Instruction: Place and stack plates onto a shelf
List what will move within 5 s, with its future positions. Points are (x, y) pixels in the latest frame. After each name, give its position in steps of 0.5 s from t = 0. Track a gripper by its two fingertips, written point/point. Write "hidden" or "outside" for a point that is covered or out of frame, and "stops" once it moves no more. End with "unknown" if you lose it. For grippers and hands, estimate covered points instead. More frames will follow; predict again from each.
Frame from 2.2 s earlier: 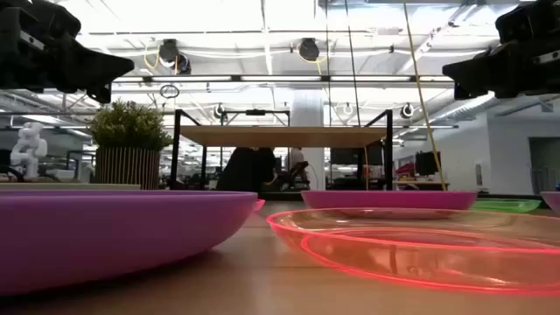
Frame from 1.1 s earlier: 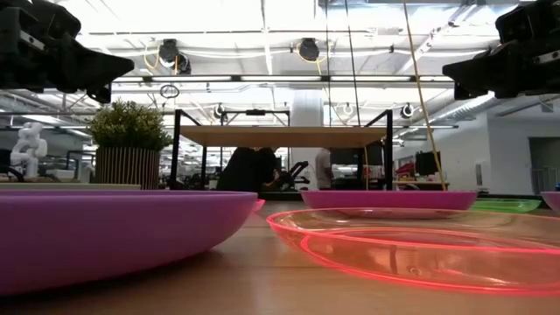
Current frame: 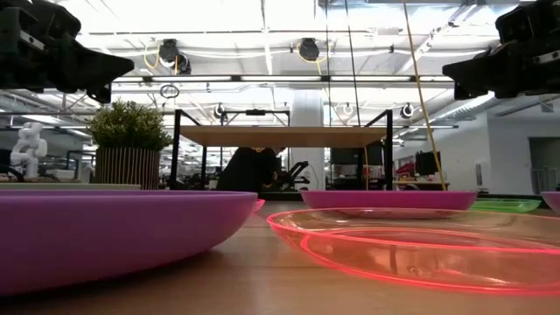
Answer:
robot's left gripper: (132, 65)/(132, 65) (132, 65)/(132, 65) (132, 65)/(132, 65) (132, 64)/(132, 64) (132, 65)/(132, 65) (132, 64)/(132, 64) (132, 64)/(132, 64) (132, 64)/(132, 64) (132, 64)/(132, 64) (132, 59)/(132, 59) (130, 6)/(130, 6)
robot's right gripper: (448, 80)/(448, 80) (448, 80)/(448, 80) (448, 80)/(448, 80) (446, 81)/(446, 81) (445, 80)/(445, 80) (445, 48)/(445, 48) (424, 12)/(424, 12) outside outside outside outside

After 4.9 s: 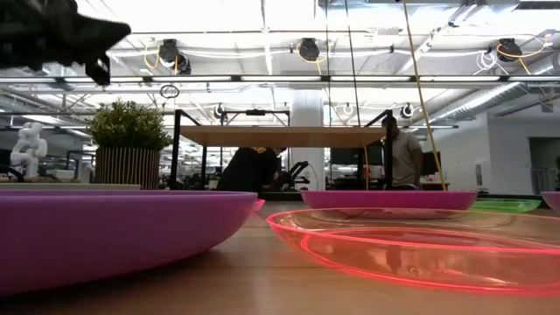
magenta plate: (388, 203) (388, 203) (388, 203) (388, 203) (388, 203) (388, 203) (389, 202) (390, 201) (392, 199) (379, 171) (357, 126)
robot's left gripper: (129, 23)/(129, 23) outside outside outside (182, 22)/(182, 22) (188, 21)/(188, 21) (188, 21)/(188, 21) (193, 14)/(193, 14) (195, 10)/(195, 10) (195, 10)/(195, 10) (215, 3)/(215, 2)
robot's right gripper: outside (383, 34)/(383, 34) (408, 70)/(408, 70) (424, 96)/(424, 96) (451, 97)/(444, 102) (473, 148)/(453, 149) (472, 186)/(450, 183) (473, 208)/(461, 204) (462, 206)/(459, 205) (435, 164)/(435, 164) (407, 111)/(407, 111)

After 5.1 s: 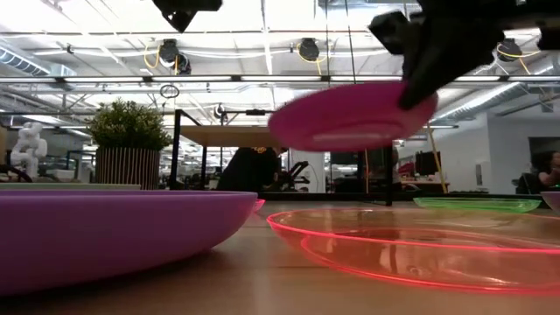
magenta plate: (353, 116) (337, 92) (336, 91) (335, 90) (333, 89) (332, 89) (331, 88) (329, 86) (326, 86) (321, 82) (320, 75)
robot's left gripper: (223, 7)/(221, 4) (255, 5)/outside (270, 53)/(257, 63) (278, 81)/(265, 99) (272, 92)/(265, 99) (273, 88)/(266, 95) (273, 88)/(265, 95) (276, 85)/(268, 92) (275, 86)/(271, 90) (276, 87)/(274, 88) (277, 85)/(276, 86)
robot's right gripper: (401, 97)/(401, 97) (388, 76)/(388, 76) (386, 73)/(385, 73) (390, 70)/(389, 70) (391, 70)/(390, 70) (389, 70)/(389, 70) (389, 70)/(388, 70) (388, 69)/(387, 69) (386, 66)/(385, 66) (380, 61)/(376, 61) (362, 16)/(346, 20)

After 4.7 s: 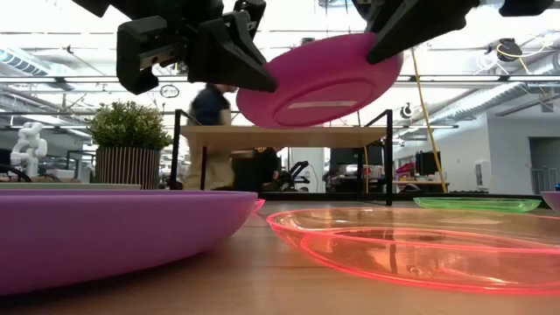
magenta plate: (319, 81) (320, 71) (315, 67) (290, 85) (264, 104) (242, 116) (237, 118) stops
robot's left gripper: (279, 83)/(277, 85) (278, 85)/(277, 86) (286, 66)/(285, 67) (284, 72)/(284, 73) (263, 102)/(262, 102) (250, 112)/(250, 112) (248, 116)/(248, 116) (247, 116)/(248, 116) (248, 116)/(249, 116) (250, 112)/(253, 114) (250, 72)/(254, 75)
robot's right gripper: (372, 52)/(363, 52) outside outside outside outside outside outside outside outside outside outside

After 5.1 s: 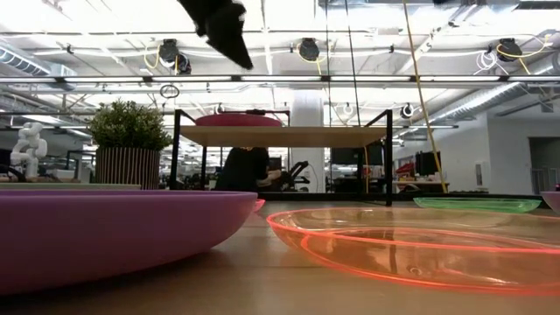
translucent green plate: (477, 205) (477, 205) (477, 205) (477, 205) (477, 205) (471, 204) (440, 194) (409, 159) (384, 118) (341, 70) (328, 93)
robot's left gripper: (248, 65)/(253, 66) (225, 57)/(226, 57) (214, 73)/(216, 73) (221, 68)/(222, 66) (221, 68)/(222, 67) (221, 67)/(222, 66) (221, 67)/(222, 66) (220, 68)/(222, 66) (216, 63)/(218, 59) (214, 60)/(217, 54) (214, 59)/(216, 54)
robot's right gripper: (435, 5)/(434, 5) (456, 108)/(456, 108) (487, 176)/(484, 174) (483, 195)/(473, 187) (486, 204)/(480, 199) (482, 203)/(482, 203) (459, 180)/(459, 180) (434, 135)/(434, 135) (409, 96)/(409, 96) (363, 57)/(363, 57) (341, 83)/(341, 83)

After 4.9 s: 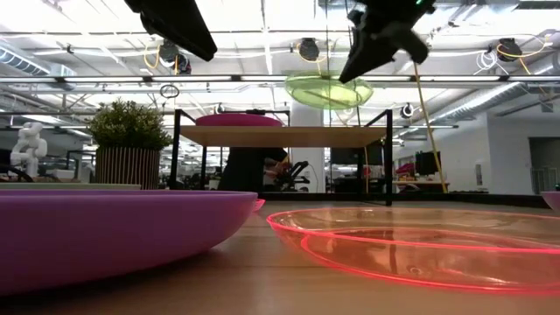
translucent green plate: (329, 90) (325, 103) (322, 125) hidden hidden hidden hidden hidden hidden hidden hidden
robot's left gripper: (213, 59)/(216, 53) (216, 57)/(219, 52) (220, 54)/(222, 48) (220, 54)/(222, 48) (220, 54)/(223, 48) (216, 49)/(218, 42) (190, 32)/(184, 19) outside outside outside outside
robot's right gripper: (346, 80)/(346, 80) (338, 93)/(338, 93) (335, 118)/(335, 118) (338, 123)/(338, 123) (338, 123)/(338, 123) (336, 114)/(336, 111) (354, 78)/(353, 77) (397, 76)/(391, 78) (415, 77)/(408, 81) (414, 69)/(407, 75) (414, 69)/(407, 74)

